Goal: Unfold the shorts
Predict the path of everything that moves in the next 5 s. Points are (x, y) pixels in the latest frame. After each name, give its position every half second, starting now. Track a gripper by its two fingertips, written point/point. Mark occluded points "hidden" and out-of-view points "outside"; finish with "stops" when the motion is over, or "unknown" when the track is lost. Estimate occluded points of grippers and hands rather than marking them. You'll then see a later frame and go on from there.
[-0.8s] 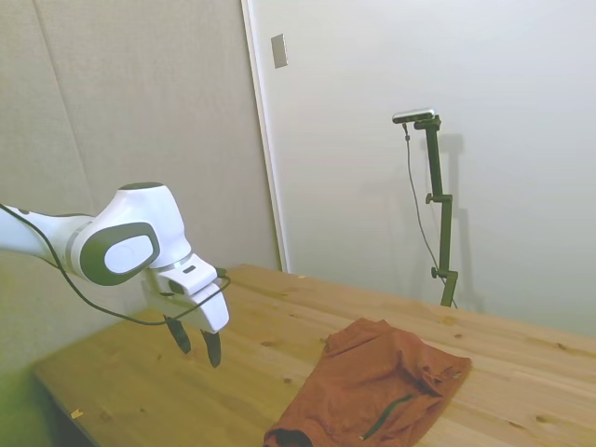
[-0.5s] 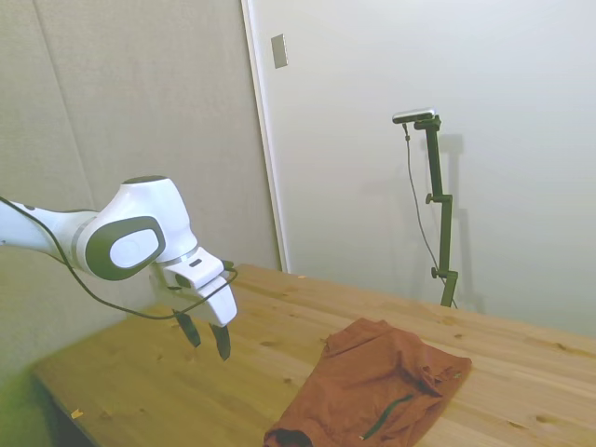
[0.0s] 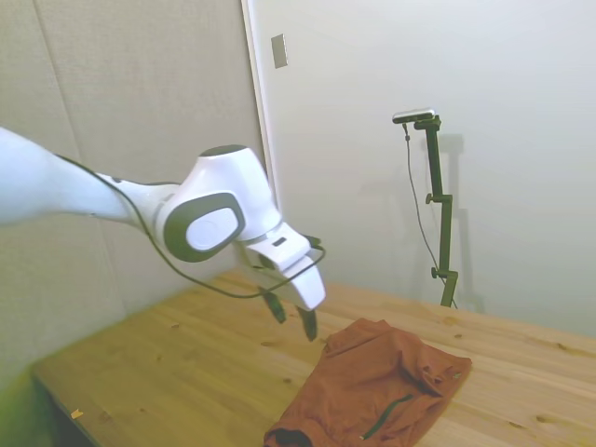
rust-orange shorts: (369, 391) (369, 391) (369, 391) (369, 391) (369, 391) (369, 391) (369, 391) (369, 389) (366, 383) (361, 382) (356, 381)
gripper: (311, 336)/(284, 319) (383, 324)/(354, 304) (449, 366)/(419, 336) (437, 379)/(410, 349) (436, 383)/(411, 352) (432, 378)/(418, 361) (427, 368)/(424, 363) (417, 331)/(417, 331) (359, 298)/(359, 298) (285, 282)/(285, 282) (284, 298)/(280, 298)

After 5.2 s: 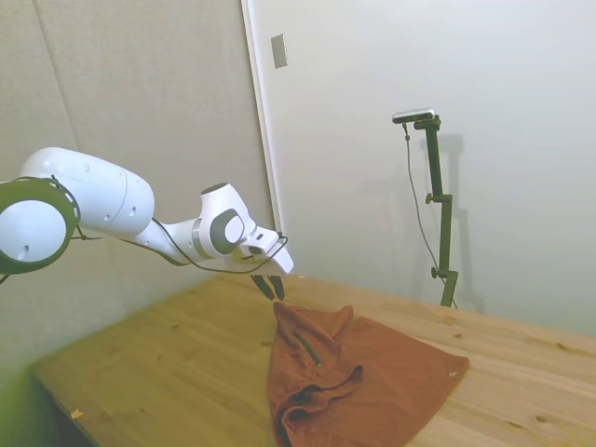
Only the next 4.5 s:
rust-orange shorts: (354, 381) (354, 381) (354, 381) (354, 381) (354, 381) (353, 380) (353, 380) (334, 377) (318, 378) (313, 379)
gripper: (282, 295)/(275, 294) (305, 293)/(286, 292) (358, 341)/(322, 340) (372, 368)/(335, 364) (366, 372)/(335, 367) (357, 364)/(341, 362) (316, 337)/(314, 337) (215, 329)/(215, 329) (200, 343)/(200, 343) (198, 323)/(189, 324)

